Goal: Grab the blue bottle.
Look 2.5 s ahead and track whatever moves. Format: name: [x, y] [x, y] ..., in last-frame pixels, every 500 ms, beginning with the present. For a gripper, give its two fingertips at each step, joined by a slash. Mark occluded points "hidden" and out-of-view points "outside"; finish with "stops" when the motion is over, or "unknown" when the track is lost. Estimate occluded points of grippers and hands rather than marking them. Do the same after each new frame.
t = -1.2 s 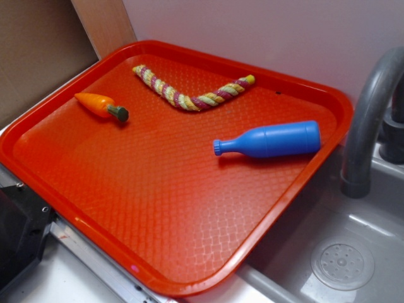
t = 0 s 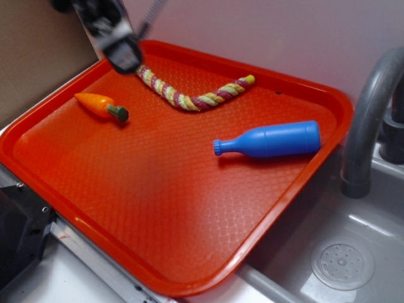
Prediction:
blue plastic bottle: [273, 141] [273, 141] [273, 141] [274, 137] [276, 133] [222, 76]
robot's right gripper: [124, 17]/[138, 48] [208, 61]/[219, 97] [244, 97]/[252, 134] [267, 129]/[268, 167] [270, 133]/[272, 163] [222, 92]/[229, 121]

